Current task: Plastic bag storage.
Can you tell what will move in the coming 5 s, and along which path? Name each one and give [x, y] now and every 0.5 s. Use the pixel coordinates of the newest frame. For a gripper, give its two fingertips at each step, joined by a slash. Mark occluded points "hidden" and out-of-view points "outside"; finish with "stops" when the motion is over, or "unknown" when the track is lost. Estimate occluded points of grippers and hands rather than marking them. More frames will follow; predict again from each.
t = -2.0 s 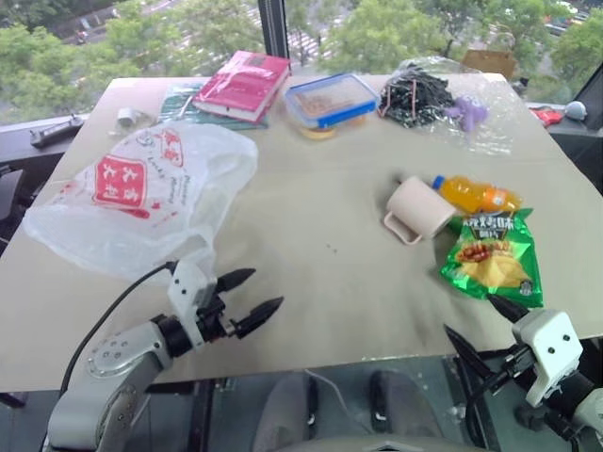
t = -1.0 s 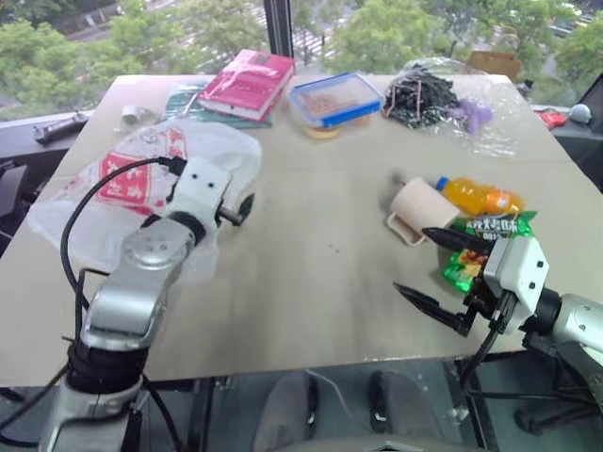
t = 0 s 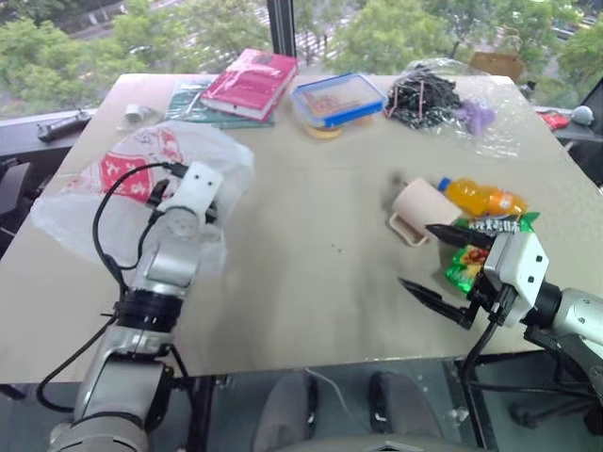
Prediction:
white plastic bag with red print: [151, 196] [162, 196] [200, 199] [221, 202] [220, 201] [222, 204] [221, 204] [225, 205] [233, 206] [240, 207] [243, 206]
pale pink mug: [422, 208] [422, 208] [422, 208] [422, 208] [424, 207] [420, 199] [359, 190] [287, 184] [287, 179] [288, 173] [288, 173]
green bag of chips: [494, 256] [494, 256] [494, 256] [494, 256] [494, 257] [497, 261] [505, 266] [507, 265] [501, 261] [495, 257] [497, 256]
left gripper: [167, 180]/[213, 203] [205, 179]/[212, 182] [242, 159]/[244, 163] [246, 139]/[247, 143] [243, 135]/[245, 139] [247, 141]/[249, 145] [245, 138]/[247, 142] [250, 138]/[252, 142] [259, 141]/[261, 145] [269, 144]/[270, 148] [273, 146]/[275, 150]
right gripper: [399, 277]/[425, 226] [396, 273]/[424, 222] [395, 260]/[425, 215] [392, 252]/[425, 215] [385, 250]/[413, 223] [384, 229]/[396, 217] [334, 223]/[338, 216] [265, 221]/[272, 204] [264, 204]/[275, 171] [262, 187]/[279, 138] [329, 201]/[346, 158]

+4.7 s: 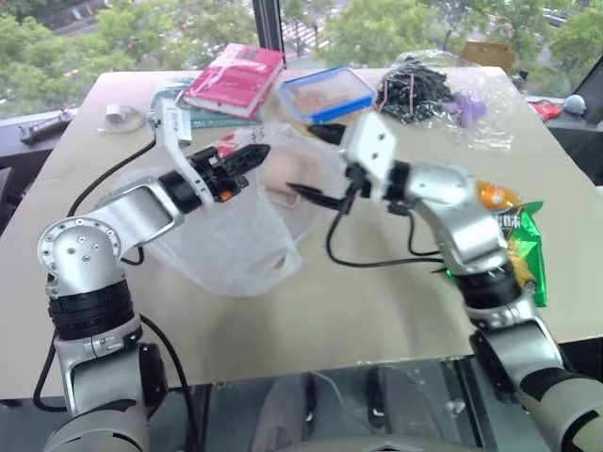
white plastic bag with red print: [239, 206] [246, 207] [252, 207] [257, 207] [251, 203] [239, 206] [232, 210] [235, 211] [241, 213] [246, 215] [248, 213]
pale pink mug: [285, 172] [290, 173] [294, 174] [298, 174] [295, 174] [287, 178] [281, 181] [281, 182] hidden hidden hidden
green bag of chips: [499, 256] [495, 255] [491, 255] [490, 250] [383, 219] [325, 213] [300, 222] [295, 237] [284, 225] [266, 197] [254, 191]
orange drink bottle: [479, 195] [481, 195] [483, 195] [486, 192] [492, 174] [493, 169] [491, 168] [489, 167] stops
left gripper: [269, 145]/[270, 149] [276, 147]/[278, 151] [284, 149]/[286, 153] [289, 149]/[291, 153] [282, 140]/[284, 143] [265, 152]/[267, 156] [255, 164]/[256, 168] [261, 172]/[262, 176] [273, 178]/[273, 182] [287, 174]/[288, 177] [288, 168]/[289, 172]
right gripper: [286, 184]/[306, 129] [358, 213]/[372, 177] [429, 241]/[437, 225] [488, 261]/[492, 259] [385, 229]/[388, 225] [328, 221]/[331, 218] [305, 231]/[307, 227] [300, 245]/[301, 242] [284, 234]/[286, 229] [270, 209]/[274, 199] [273, 204]/[283, 170]

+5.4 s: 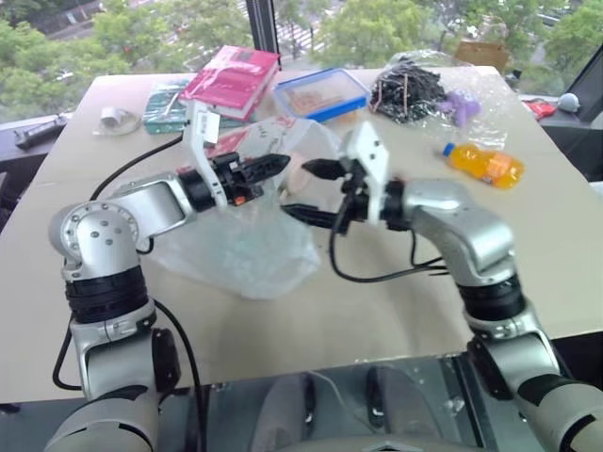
white plastic bag with red print: [250, 207] [251, 204] [248, 205] [247, 207] [248, 208] [243, 215] [245, 211] [243, 211] stops
left gripper: [289, 156]/[290, 160] [288, 147]/[290, 151] [282, 149]/[284, 152] [278, 149]/[280, 153] [279, 149]/[280, 153] [262, 157]/[264, 160] [278, 153]/[280, 157] [274, 153]/[275, 157] [269, 152]/[271, 156] [262, 154]/[264, 158] [263, 153]/[265, 157]
right gripper: [280, 207]/[301, 166] [438, 138]/[475, 113] [485, 186]/[518, 163] [474, 203]/[505, 178] [483, 164]/[516, 149] [466, 190]/[492, 167] [484, 156]/[519, 140] [482, 159]/[516, 145] [480, 162]/[514, 150] [476, 165]/[511, 154] [470, 162]/[503, 151]

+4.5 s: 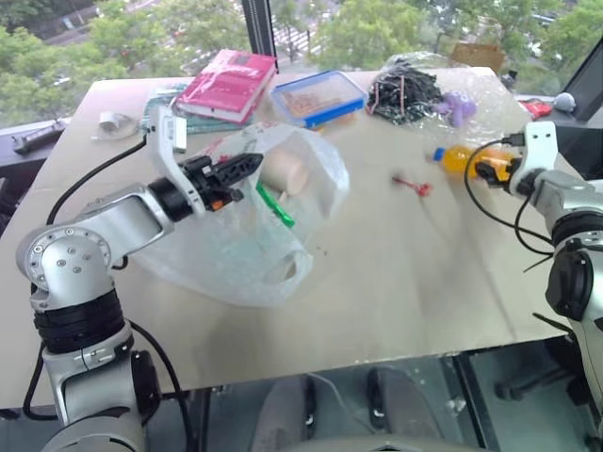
orange drink bottle: [476, 164] [480, 163] [483, 162] [476, 167] [484, 167] [477, 171] [471, 184] [470, 191] [468, 196] [468, 198] [413, 198]
red lollipop: [416, 187] [418, 186] [420, 186] [417, 187] [420, 187] [418, 187] [419, 188] [421, 189] [419, 190] [417, 190] [398, 197]
left gripper: [262, 154]/[264, 158] [263, 153]/[265, 157] [264, 152]/[266, 155] [245, 158]/[247, 161] [260, 155]/[262, 159] [240, 167]/[242, 171] [262, 162]/[264, 166] [256, 160]/[258, 164] [260, 156]/[262, 160] [270, 149]/[272, 153] [265, 147]/[267, 151]
right gripper: [476, 165]/[511, 154] [470, 162]/[503, 151] [464, 159]/[496, 148] [452, 174]/[481, 140] [462, 146]/[497, 120] [467, 174]/[501, 161] [461, 202]/[491, 174] [459, 198]/[487, 176] [459, 208]/[482, 183] [457, 221]/[479, 188] [408, 221]/[427, 187]

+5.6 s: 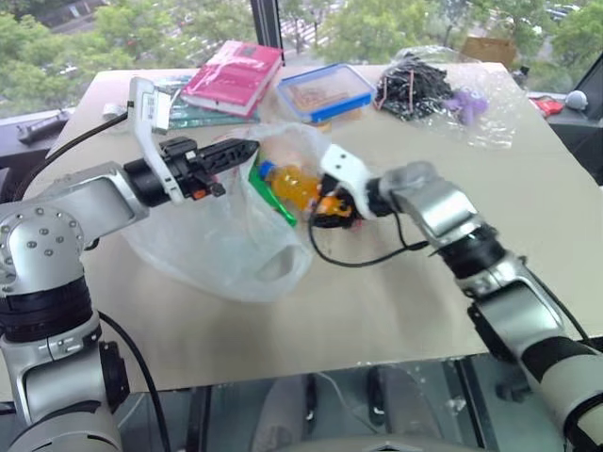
green bag of chips: [242, 217] [228, 224] [225, 224] [223, 226] [223, 226] [223, 226] [220, 225] stops
orange drink bottle: [305, 192] [259, 186] [253, 184] hidden hidden hidden hidden [247, 194] hidden hidden hidden
red lollipop: [358, 212] [352, 216] [353, 216] [353, 212] [350, 195] [348, 185] [346, 184] [343, 184] [345, 182] [346, 181] [341, 182]
left gripper: [258, 141]/[259, 145] [262, 155]/[263, 159] [260, 147]/[262, 151] [263, 145]/[265, 149] [263, 144]/[265, 148] [262, 144]/[263, 147] [252, 142]/[254, 146] [249, 142]/[251, 146] [255, 141]/[257, 145] [252, 141]/[254, 145] [256, 136]/[258, 140]
right gripper: [309, 221]/[323, 183] [264, 206]/[269, 169] [292, 197]/[305, 163] [346, 230]/[372, 203] [363, 230]/[379, 216] [367, 208]/[384, 201] [345, 181]/[370, 172] [336, 203]/[356, 187] [341, 202]/[358, 182] [342, 190]/[352, 177] [338, 193]/[348, 182]

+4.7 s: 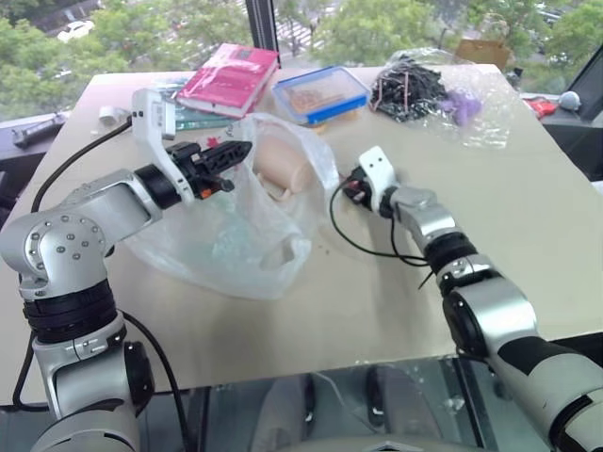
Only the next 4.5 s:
white plastic bag with red print: [229, 206] [231, 201] [223, 201] [217, 208] [229, 227] [231, 235] [232, 233] [247, 217] [327, 175] [429, 205]
pale pink mug: [284, 166] [286, 165] [280, 163] [277, 168] [286, 187] [282, 191] [286, 195] [291, 198] hidden hidden
green bag of chips: [220, 226] [219, 219] [211, 217] [207, 225] [218, 238] [217, 243] [220, 245] [236, 238] [308, 207] [417, 208]
orange drink bottle: hidden hidden hidden hidden [254, 218] [250, 219] [253, 222] hidden hidden [438, 216]
red lollipop: [347, 181] [338, 182] [298, 179] [282, 194] [289, 214] [284, 218] [286, 217] [294, 216] hidden hidden
left gripper: [251, 142]/[253, 146] [260, 131]/[262, 135] [258, 127]/[259, 130] [251, 132]/[252, 136] [247, 134]/[251, 137] [244, 176]/[258, 186] [260, 271]/[282, 291] [309, 237]/[325, 242] [288, 115]/[292, 120] [308, 132]/[312, 137]
right gripper: [343, 189]/[351, 179] [334, 196]/[346, 184] [292, 189]/[304, 173] [279, 189]/[299, 162] [317, 187]/[349, 163] [333, 188]/[354, 174] [339, 178]/[346, 172] [351, 151]/[355, 146] [406, 67]/[409, 61] [442, 138]/[446, 134]

